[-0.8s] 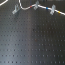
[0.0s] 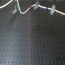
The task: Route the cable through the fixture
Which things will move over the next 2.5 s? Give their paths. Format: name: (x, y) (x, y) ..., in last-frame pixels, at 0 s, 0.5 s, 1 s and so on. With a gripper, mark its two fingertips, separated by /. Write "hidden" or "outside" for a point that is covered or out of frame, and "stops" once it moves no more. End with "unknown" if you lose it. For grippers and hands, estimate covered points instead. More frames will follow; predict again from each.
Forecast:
white cable with colored bands: (28, 10) (27, 11) (27, 11) (28, 10) (28, 9) (28, 8)
robot gripper: (15, 1)/(16, 0) (16, 3)/(17, 2) (16, 4)/(17, 3) (16, 3)/(17, 3) (16, 3)/(16, 2) (15, 3)/(16, 2)

